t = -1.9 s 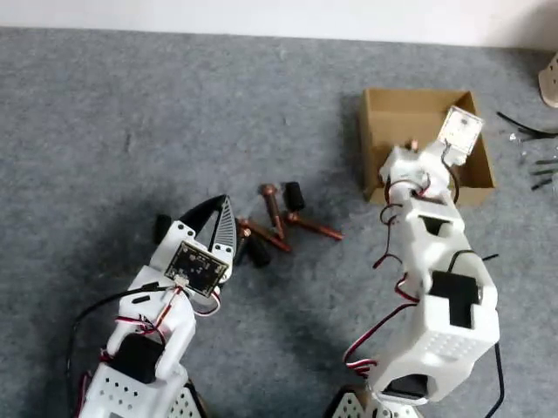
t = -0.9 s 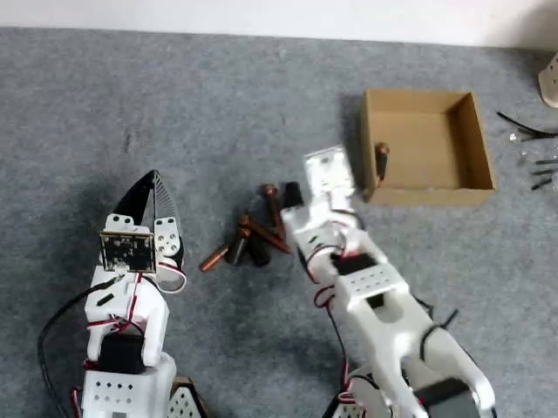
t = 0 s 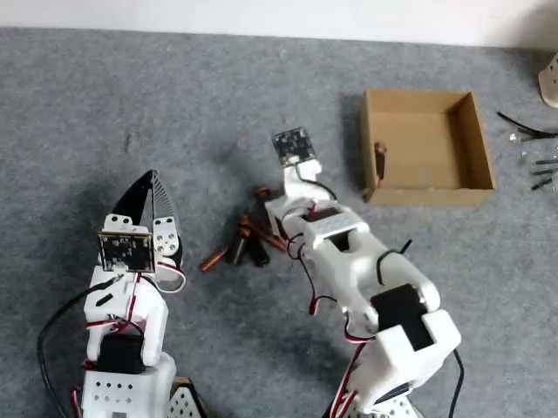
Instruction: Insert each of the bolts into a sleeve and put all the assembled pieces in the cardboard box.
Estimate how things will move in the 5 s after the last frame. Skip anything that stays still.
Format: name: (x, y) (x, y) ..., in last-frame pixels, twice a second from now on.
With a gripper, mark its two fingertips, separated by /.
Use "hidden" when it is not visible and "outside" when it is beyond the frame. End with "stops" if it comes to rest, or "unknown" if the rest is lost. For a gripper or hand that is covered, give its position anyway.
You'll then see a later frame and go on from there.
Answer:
black sleeve: hidden (294, 196) hidden (316, 187) (320, 186) (326, 185) (350, 179) (355, 169) stops
black sleeve: (236, 249) (236, 249) (236, 249) (236, 249) (236, 249) hidden hidden hidden (236, 249) (233, 253) (217, 272)
black sleeve: (257, 251) (257, 251) (257, 251) (257, 251) (257, 251) (257, 251) (257, 251) (257, 251) (257, 251) (255, 252) (246, 256)
left gripper: (151, 171)/(155, 172) (151, 171)/(155, 172) (151, 171)/(155, 172) (160, 171)/(165, 172) (193, 184)/(199, 186) (238, 197)/(255, 201) (256, 204)/(286, 213) (253, 206)/(293, 215) (251, 215)/(289, 219) (246, 218)/(276, 221) (244, 215)/(268, 218)
right gripper: (271, 200)/(299, 191) (282, 196)/(307, 188) (287, 199)/(303, 195) (304, 192)/(321, 188) (310, 190)/(330, 187) (316, 189)/(335, 186) (339, 181)/(359, 180) (344, 172)/(365, 171) stops

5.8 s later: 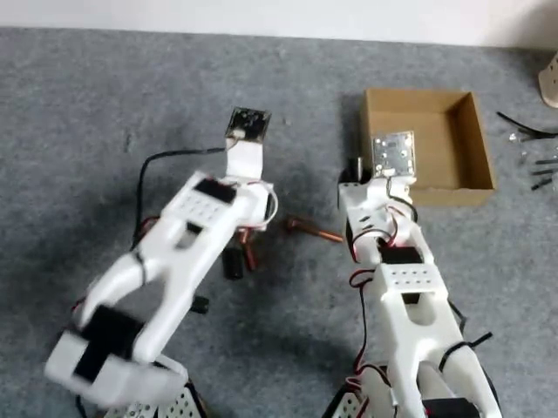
copper bolt: hidden hidden (237, 187) (225, 183) (225, 178) (232, 173) (241, 178) (245, 180) (244, 180) (248, 184) (257, 191)
black sleeve: (355, 171) (353, 175) (345, 181) (326, 191) (307, 197) (286, 201) (282, 206) (278, 209) (274, 218) stops
left gripper: (242, 210)/(255, 212) (237, 194)/(250, 197) (230, 182)/(244, 186) (218, 177)/(234, 180) (215, 172)/(233, 174) (218, 169)/(238, 167) (224, 173)/(244, 170) (227, 174)/(247, 172) (226, 174)/(247, 171) (230, 178)/(252, 176) (239, 185)/(260, 184)
right gripper: (344, 172)/(365, 172) (343, 175)/(363, 175) (335, 180)/(354, 179) (317, 190)/(336, 186) (297, 197)/(316, 191) (276, 203)/(295, 194) (271, 207)/(292, 198) (267, 210)/(289, 201) (265, 220)/(285, 210) (265, 225)/(284, 215) (266, 225)/(285, 215)

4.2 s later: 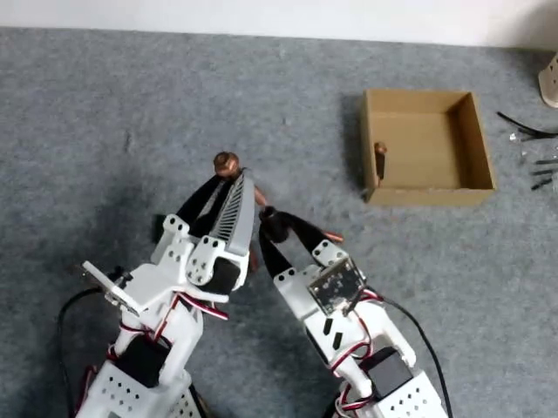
copper bolt: (243, 179) (252, 187) (260, 194) (269, 202) (276, 207) (283, 212) (300, 208) (323, 200) (361, 170) (398, 150) (406, 150)
black sleeve: (273, 224) (275, 222) (278, 220) (280, 219) (282, 216) (284, 213) (299, 208) (322, 201) (360, 171) (399, 148) (407, 145)
left gripper: (225, 173)/(247, 171) (234, 181)/(255, 179) (242, 188)/(264, 188) (251, 196)/(272, 196) (247, 192)/(281, 199) (243, 187)/(290, 202) (209, 173)/(235, 182) (191, 172)/(197, 174) (193, 180)/(198, 181) (200, 189)/(205, 191) (201, 193)/(206, 194)
right gripper: (264, 226)/(282, 215) (265, 225)/(284, 215) (266, 225)/(286, 215) (267, 225)/(288, 215) (271, 220)/(291, 210) (276, 215)/(294, 205) (289, 207)/(309, 198) (311, 198)/(332, 191) (349, 171)/(371, 165) (388, 149)/(408, 149) (394, 146)/(415, 150)

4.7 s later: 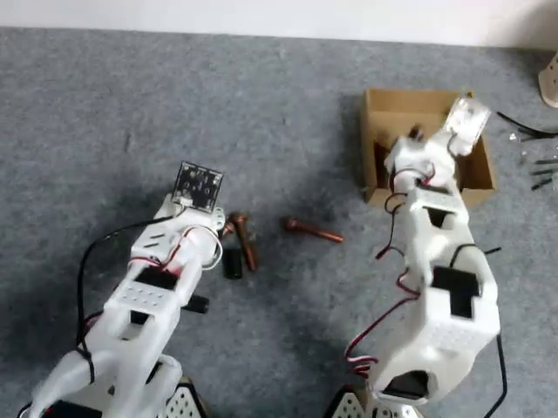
copper bolt: (411, 149) (402, 151) (394, 153) stops
black sleeve: (412, 145) (404, 145) (396, 146) stops
left gripper: (204, 194)/(209, 196) (198, 192)/(203, 193) (192, 189)/(198, 191) (179, 184)/(184, 185) (160, 176)/(165, 177) (141, 169)/(146, 170) (127, 164)/(132, 165) stops
right gripper: (402, 145)/(420, 149) (388, 147)/(411, 151) (374, 150)/(401, 153) (336, 172)/(363, 171) (283, 205)/(305, 199) (229, 239)/(248, 228) (214, 257)/(238, 243) (212, 262)/(239, 246) (213, 266)/(240, 250) (214, 270)/(240, 255) (217, 273)/(240, 259)

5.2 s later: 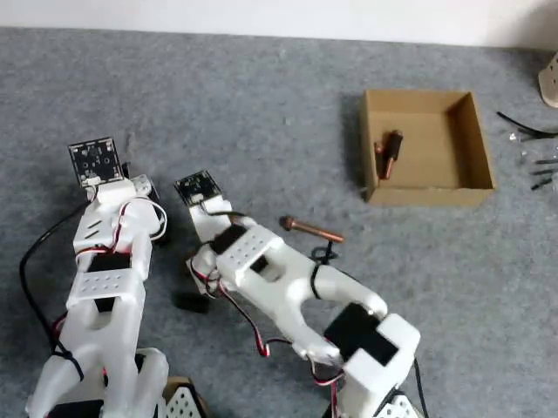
copper bolt: hidden (242, 246) (242, 246) (242, 246) (242, 246) (242, 246) (243, 245) (254, 242) hidden (230, 185) (218, 172)
black sleeve: hidden hidden hidden (325, 197) (329, 196) (330, 196) (330, 196) (335, 195) (335, 195) (335, 188) (316, 191)
left gripper: (125, 164)/(130, 165) (125, 164)/(130, 165) (166, 184)/(183, 187) (208, 205)/(236, 209) (228, 221)/(258, 226) (232, 229)/(254, 234) (236, 231)/(250, 234) (252, 227)/(264, 232) (242, 199)/(257, 203) (227, 181)/(244, 186) (211, 164)/(229, 169)
right gripper: (220, 269)/(237, 260) (238, 235)/(255, 227) (271, 222)/(290, 216) (305, 209)/(325, 205) (318, 204)/(340, 201) (320, 204)/(341, 201) (320, 204)/(341, 201) (324, 203)/(345, 200) (324, 203)/(345, 200) (324, 195)/(345, 192) (306, 197)/(325, 192)

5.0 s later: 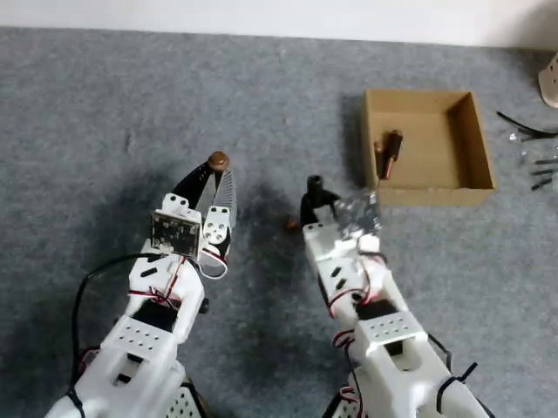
copper bolt: (218, 172) (208, 160) (219, 170) (229, 180) (235, 186) (230, 179) (230, 179) (241, 182) (252, 187) (265, 199) (271, 206)
black sleeve: (316, 191) (290, 204) (281, 202) (272, 200) (265, 198) stops
left gripper: (211, 164)/(229, 169) (193, 157)/(210, 151) (201, 164)/(220, 160) (209, 172)/(230, 169) (214, 177)/(236, 175) (211, 171)/(230, 165) (211, 171)/(230, 165) (222, 173)/(241, 170) (233, 176)/(253, 176) (239, 179)/(269, 184) (221, 167)/(279, 183)
right gripper: (306, 197)/(325, 192) (282, 211)/(300, 204) (273, 210)/(291, 200) (265, 209)/(281, 196) (259, 209)/(275, 194) stops

